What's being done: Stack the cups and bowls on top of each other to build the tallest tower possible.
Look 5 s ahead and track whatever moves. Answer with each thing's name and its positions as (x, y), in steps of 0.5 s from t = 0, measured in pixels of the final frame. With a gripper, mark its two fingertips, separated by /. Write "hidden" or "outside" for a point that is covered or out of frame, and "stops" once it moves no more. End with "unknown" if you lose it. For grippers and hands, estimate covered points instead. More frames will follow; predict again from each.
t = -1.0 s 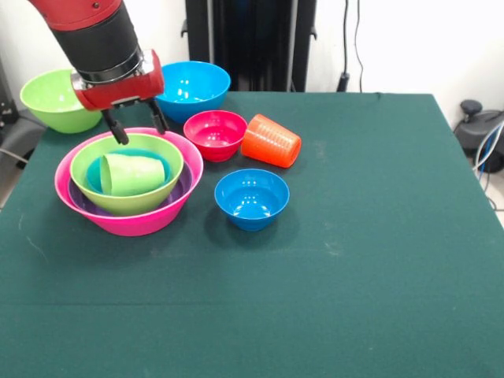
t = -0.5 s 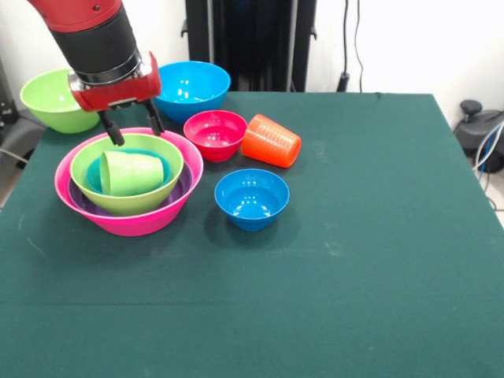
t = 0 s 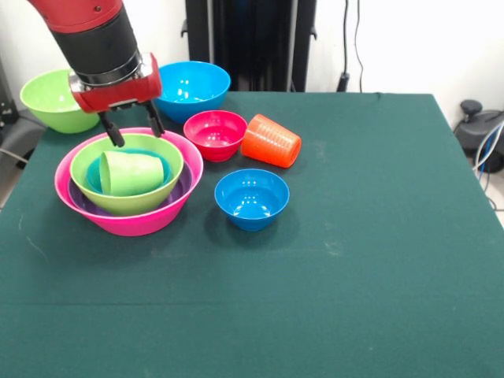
gripper: (159, 136)/(130, 143) (158, 148)/(129, 156) (159, 165)/(131, 175) (163, 177)/(134, 189) (169, 170)/(142, 183) (168, 145)/(143, 160) (159, 152)/(133, 166) (146, 167)/(119, 180) (130, 168)/(101, 181) (112, 170)/(81, 181) (99, 168)/(68, 178)

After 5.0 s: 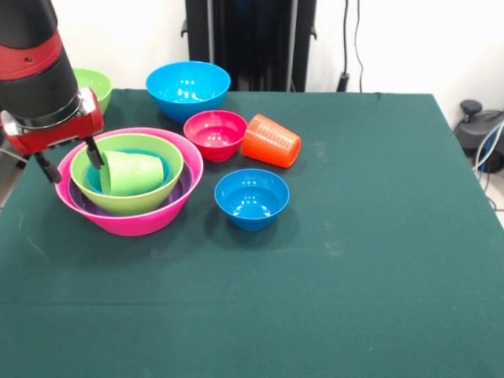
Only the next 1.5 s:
gripper: (98, 168)/(68, 178) (97, 166)/(67, 176) (102, 157)/(73, 167) (116, 134)/(88, 144)

